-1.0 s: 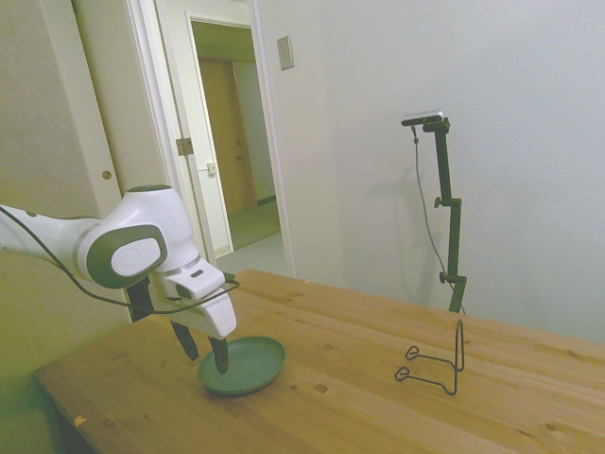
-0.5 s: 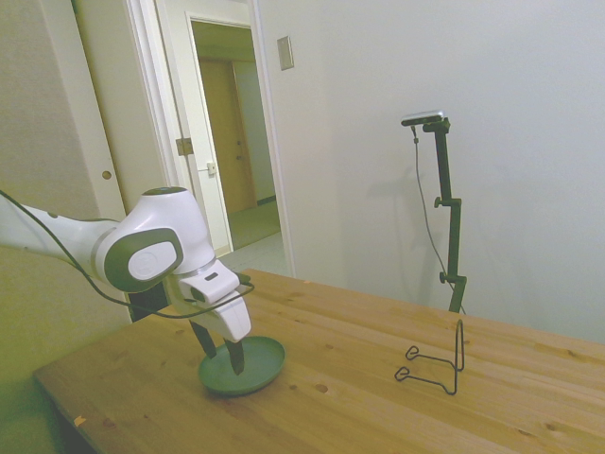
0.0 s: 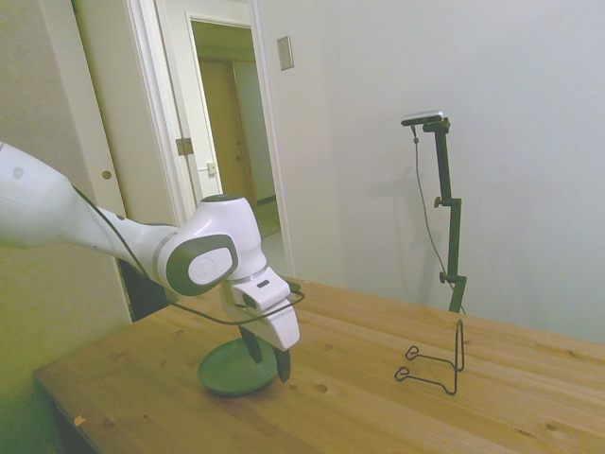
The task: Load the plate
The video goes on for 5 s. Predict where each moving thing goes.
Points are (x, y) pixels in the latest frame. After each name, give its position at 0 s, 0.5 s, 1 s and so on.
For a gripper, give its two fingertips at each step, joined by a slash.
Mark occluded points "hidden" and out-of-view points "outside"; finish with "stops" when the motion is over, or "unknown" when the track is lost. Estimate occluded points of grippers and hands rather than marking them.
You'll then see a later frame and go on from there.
green plate: (242, 365) (242, 365) (242, 365) (242, 365) (242, 365) (242, 363) (243, 353) (256, 333) (306, 315) (365, 303) (413, 300)
gripper: (284, 375)/(260, 358) (281, 381)/(258, 358) (278, 386)/(256, 361) (277, 387)/(258, 366) (272, 383)/(262, 371) (268, 378)/(267, 377) (267, 361)/(267, 361) (276, 317)/(276, 317) (324, 289)/(324, 289) (389, 266)/(389, 266) (456, 258)/(456, 258)

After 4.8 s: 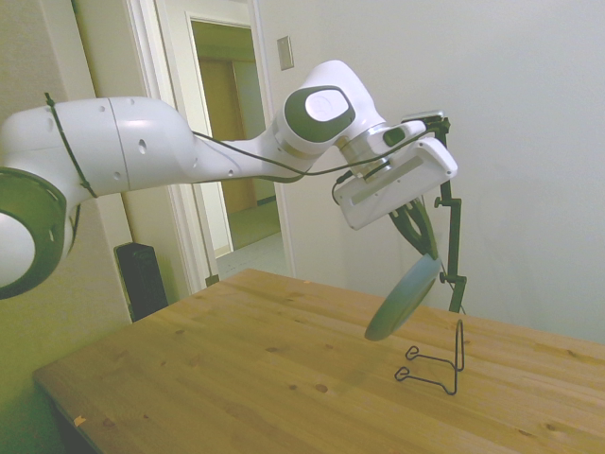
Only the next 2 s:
green plate: (404, 297) (427, 305) (434, 315) (433, 324) (439, 334)
gripper: (430, 255)/(430, 255) (468, 263)/(468, 263) (455, 271)/(455, 271) (453, 281)/(453, 281) (453, 282)/(453, 282)

